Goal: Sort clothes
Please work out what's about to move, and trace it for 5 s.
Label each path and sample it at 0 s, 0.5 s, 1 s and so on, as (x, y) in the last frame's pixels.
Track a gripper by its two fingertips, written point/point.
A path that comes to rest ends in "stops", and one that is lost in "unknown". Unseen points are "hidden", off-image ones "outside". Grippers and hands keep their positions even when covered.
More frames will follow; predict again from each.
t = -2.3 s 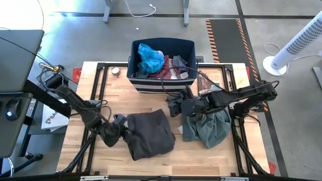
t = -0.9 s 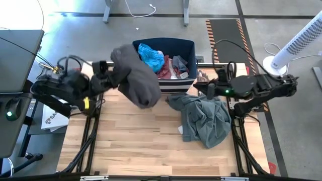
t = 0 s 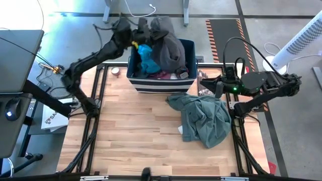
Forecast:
dark gray folded garment: (168, 46) (184, 53) (170, 61) (163, 63) stops
gray-green pants: (204, 119) (204, 119) (204, 119) (204, 119) (204, 119) (204, 119) (204, 119) (204, 119) (203, 120) (198, 126) (180, 145)
robot's left gripper: (167, 33)/(167, 33) (179, 43)/(179, 43) (155, 54)/(155, 54) (146, 56)/(147, 56) (143, 51)/(147, 53) (131, 60)/(135, 63) (135, 84)/(137, 88) (140, 92)/(142, 96) (139, 99)/(141, 104) stops
robot's right gripper: (199, 82)/(201, 81) (201, 82)/(203, 81) (201, 83)/(203, 82) (202, 83)/(204, 81) (202, 85)/(204, 84) (200, 99)/(204, 98) (188, 137)/(191, 132) (187, 142)/(187, 136) (188, 143)/(188, 140) (187, 138)/(187, 138) (203, 118)/(203, 118)

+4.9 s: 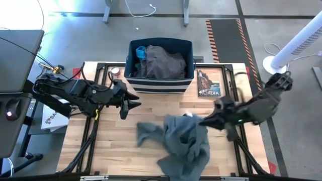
gray-green pants: (181, 144) (175, 146) (173, 148) (172, 148) (171, 147) (171, 146) (170, 145) stops
robot's left gripper: (139, 98)/(141, 103) (144, 109)/(146, 115) (169, 121)/(169, 127) (174, 122)/(172, 129) (173, 122)/(172, 128) (171, 114)/(172, 119) (171, 109)/(173, 114) (171, 107)/(173, 111) (170, 109)/(173, 113) stops
robot's right gripper: (198, 123)/(198, 123) (199, 120)/(199, 120) (183, 134)/(183, 134) (181, 129)/(181, 129) (171, 116)/(171, 116) (167, 109)/(167, 109) (166, 107)/(167, 107) (165, 105)/(165, 105) (164, 106)/(164, 106) (164, 106)/(164, 106) (162, 108)/(162, 108)

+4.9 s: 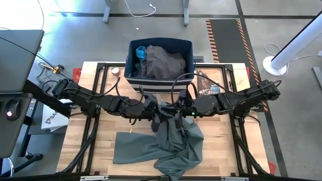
gray-green pants: (169, 144) (169, 144) (166, 144) (160, 144) (155, 144) (154, 143) (142, 136) (142, 132) (146, 128) (148, 138) (146, 145)
robot's left gripper: (170, 110)/(172, 115) (170, 112)/(172, 117) (169, 118)/(170, 122) (159, 123)/(159, 123) (140, 123)/(140, 123) (144, 123)/(144, 123) (128, 106)/(128, 106) (125, 77)/(125, 77) (145, 83)/(145, 83) (147, 116)/(147, 116) (137, 133)/(137, 133)
robot's right gripper: (162, 108)/(162, 108) (162, 108)/(162, 108) (162, 109)/(162, 109) (164, 120)/(164, 119) (166, 116)/(168, 112) (157, 122)/(158, 117) (159, 119)/(157, 113) (162, 122)/(159, 115) (161, 103)/(162, 96) (159, 125)/(157, 118) (161, 130)/(162, 125)

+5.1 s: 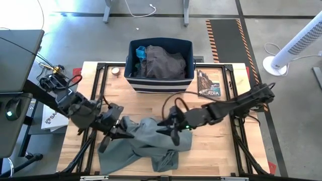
gray-green pants: (145, 145) (145, 147) (145, 147) (145, 147) (145, 147) (148, 146) (155, 144) (162, 146) stops
robot's left gripper: (134, 136)/(134, 136) (129, 146)/(129, 146) (130, 150)/(130, 150) (131, 148)/(131, 148) (131, 148)/(131, 148) (122, 152)/(123, 155) (120, 150)/(121, 154) (119, 148)/(122, 149) (127, 142)/(131, 143) (124, 132)/(128, 135) (125, 134)/(127, 139)
robot's right gripper: (157, 131)/(158, 126) (154, 133)/(155, 128) (150, 125)/(152, 122) (151, 125)/(153, 120) (153, 128)/(155, 126) (158, 123)/(158, 123) (183, 123)/(184, 123) (190, 130)/(191, 130) stops

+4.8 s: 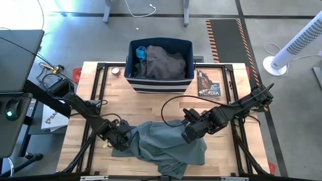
gray-green pants: (162, 146) (162, 145) (161, 146) (161, 147) (161, 148) (161, 148) (161, 148) (163, 141) (156, 109) (148, 65) (152, 78)
robot's left gripper: (126, 134)/(128, 138) (124, 132)/(124, 134) (128, 127)/(128, 127) (127, 134)/(127, 134) (127, 135)/(127, 135) (126, 135)/(126, 135) (126, 135)/(126, 135) (127, 132)/(127, 132) (122, 93)/(122, 93) (79, 20)/(79, 20) outside
robot's right gripper: (189, 128)/(189, 128) (189, 129)/(189, 129) (182, 143)/(184, 141) (179, 134)/(184, 130) (174, 133)/(180, 128) (177, 133)/(184, 128) (175, 132)/(176, 132) (169, 116)/(169, 116) (183, 78)/(183, 78) (214, 34)/(214, 34) (227, 14)/(227, 14)

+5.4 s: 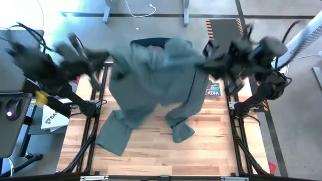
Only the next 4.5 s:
gray-green pants: (154, 88) (160, 126) (161, 134) (163, 137) stops
robot's left gripper: (112, 47)/(112, 47) (137, 119)/(137, 119) (154, 134)/(154, 134) (160, 130)/(161, 132) (162, 135)/(163, 138) (159, 128)/(161, 135) (147, 129)/(149, 134) (151, 121)/(152, 123) (154, 119)/(155, 122) (157, 122)/(158, 126)
robot's right gripper: (198, 63)/(198, 63) (202, 115)/(202, 115) (205, 133)/(205, 133) (211, 141)/(211, 141) stops

